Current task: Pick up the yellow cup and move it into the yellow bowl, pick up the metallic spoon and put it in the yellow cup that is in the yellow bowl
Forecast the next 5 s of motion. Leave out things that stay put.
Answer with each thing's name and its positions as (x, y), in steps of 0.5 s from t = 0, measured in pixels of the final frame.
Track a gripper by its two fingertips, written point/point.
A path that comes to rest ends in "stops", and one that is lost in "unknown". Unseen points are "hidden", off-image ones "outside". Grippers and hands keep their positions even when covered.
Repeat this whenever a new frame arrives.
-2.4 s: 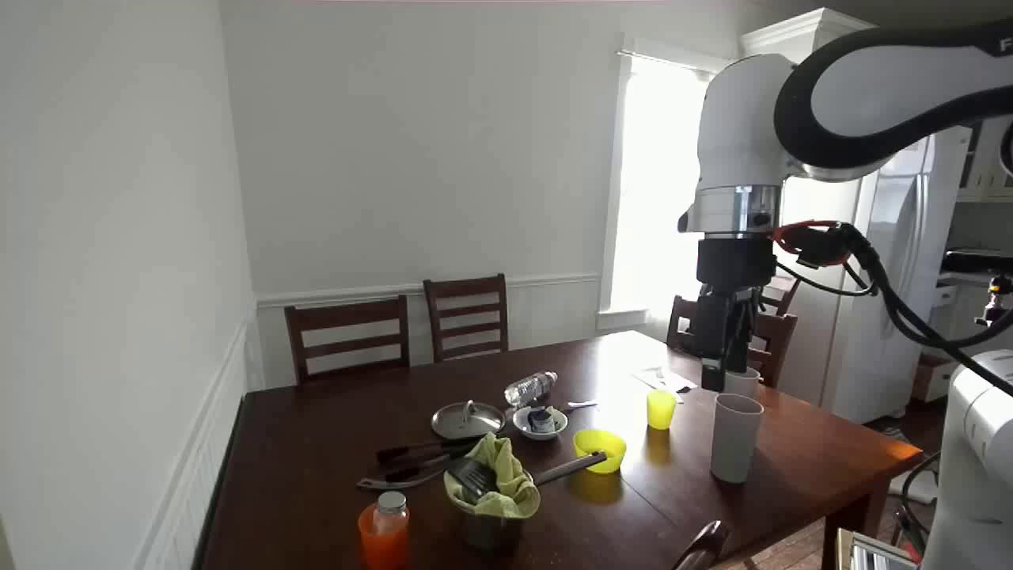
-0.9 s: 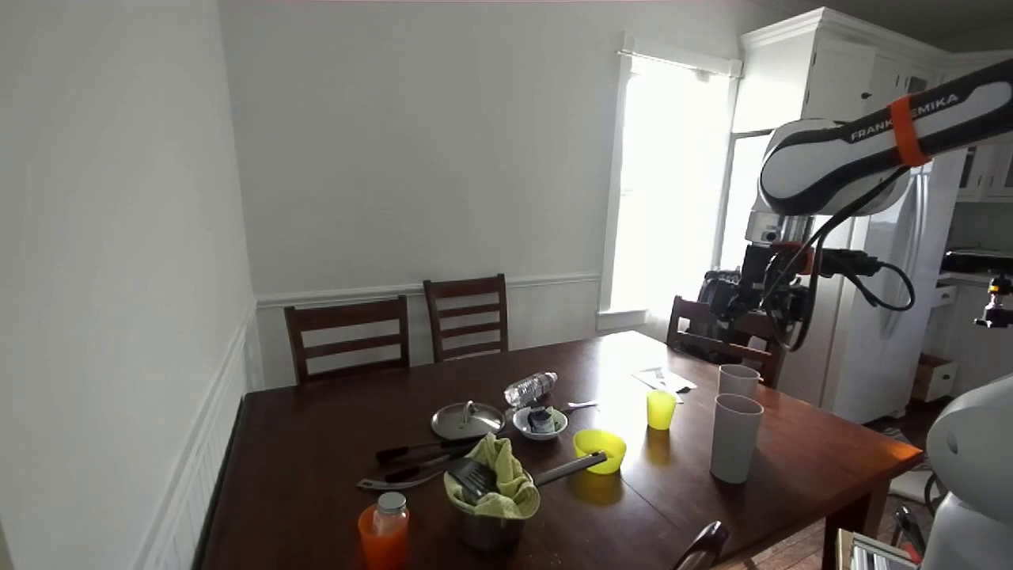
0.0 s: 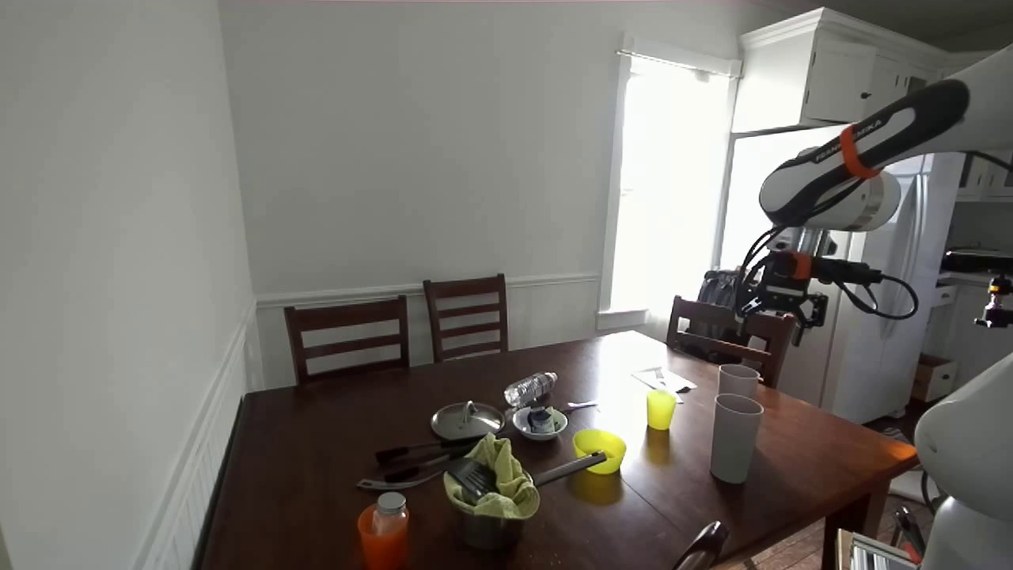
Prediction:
yellow cup: (660, 410) (660, 410) (660, 410) (660, 410) (660, 410) (660, 410) (660, 410) (648, 399) (629, 385) (612, 403) (597, 426)
gripper: (794, 344)/(744, 336) (748, 350)/(704, 348) (738, 366)/(697, 367) (736, 372)/(695, 371) (716, 388)/(678, 384) (701, 398)/(665, 393) (682, 406)/(664, 403) (666, 402)/(664, 402) (646, 380)/(645, 380) (617, 389)/(615, 389) (609, 416)/(608, 416)

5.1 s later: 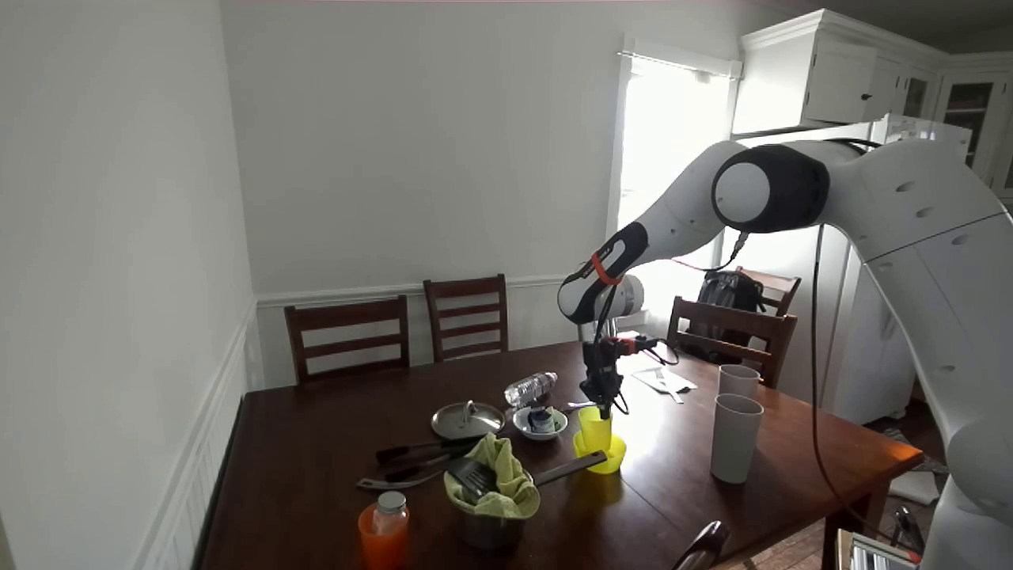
gripper: (608, 417)/(607, 418) (608, 422)/(603, 425) (622, 386)/(603, 392) (643, 360)/(611, 358) (623, 375)/(589, 368) (620, 379)/(587, 371) (609, 393)/(579, 381) (602, 398)/(576, 385) (597, 407)/(572, 395) (590, 410)/(578, 405) (585, 406)/(584, 406)

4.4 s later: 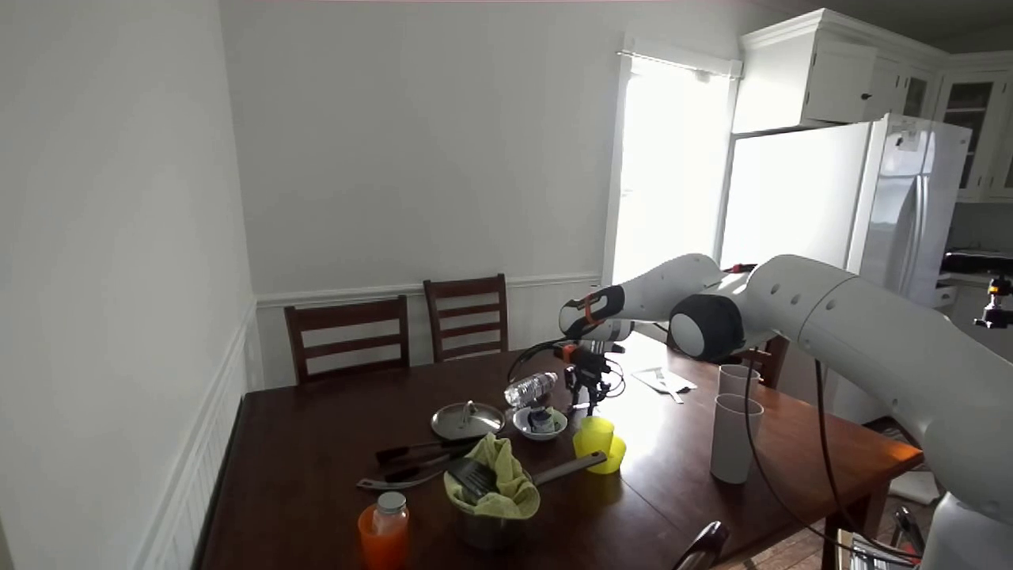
metal spoon: (581, 405) (582, 407) (584, 408) (584, 409) (584, 409) (583, 409) (579, 409) (573, 399) (567, 389) (561, 383) (555, 388)
gripper: (591, 411)/(576, 405) (585, 406)/(585, 406) (576, 397)/(574, 397) (579, 393)/(567, 389) (595, 410)/(568, 402) (589, 410)/(571, 405) (580, 406)/(578, 405) (568, 390)/(565, 390) (563, 375)/(561, 375) (558, 372)/(555, 372) (544, 365)/(541, 366)

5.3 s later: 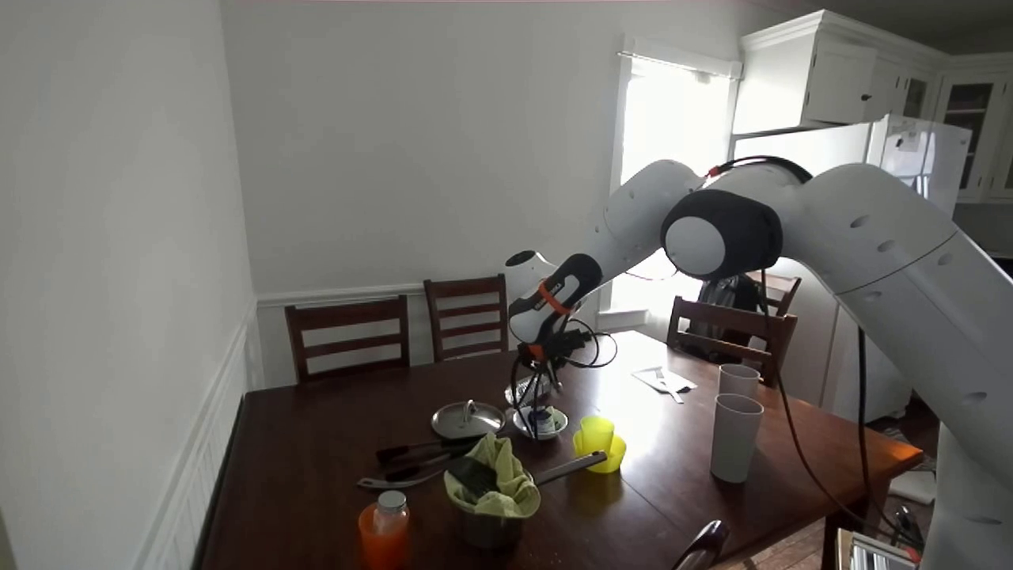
metal spoon: (551, 391) (560, 400) (578, 402) (595, 402) (600, 405) (598, 414) (597, 413) (597, 414) (598, 415) (598, 420) hidden
gripper: (554, 377)/(552, 378) (559, 382)/(557, 382) (566, 385)/(563, 385) (586, 387)/(584, 387) (593, 394)/(590, 395) (589, 407)/(586, 408) (585, 406)/(583, 408) (585, 408)/(582, 409) (586, 404)/(583, 406) (585, 407)/(583, 408) (588, 416)/(585, 417)

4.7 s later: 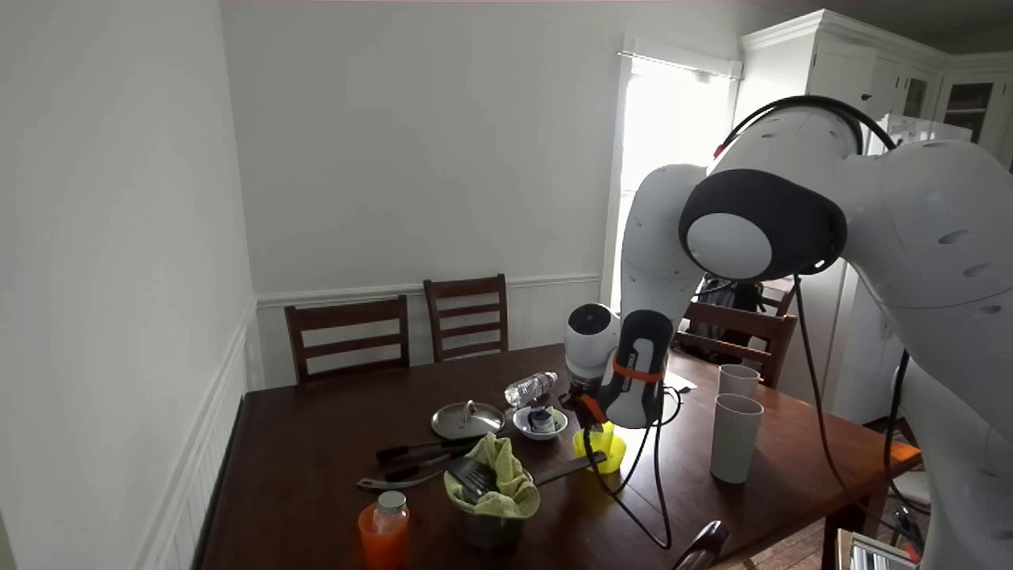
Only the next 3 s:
gripper: (586, 409)/(583, 410) (592, 417)/(585, 419) (603, 409)/(578, 417) (604, 403)/(570, 416) (609, 396)/(575, 409) (612, 372)/(578, 383) (607, 358)/(572, 365)

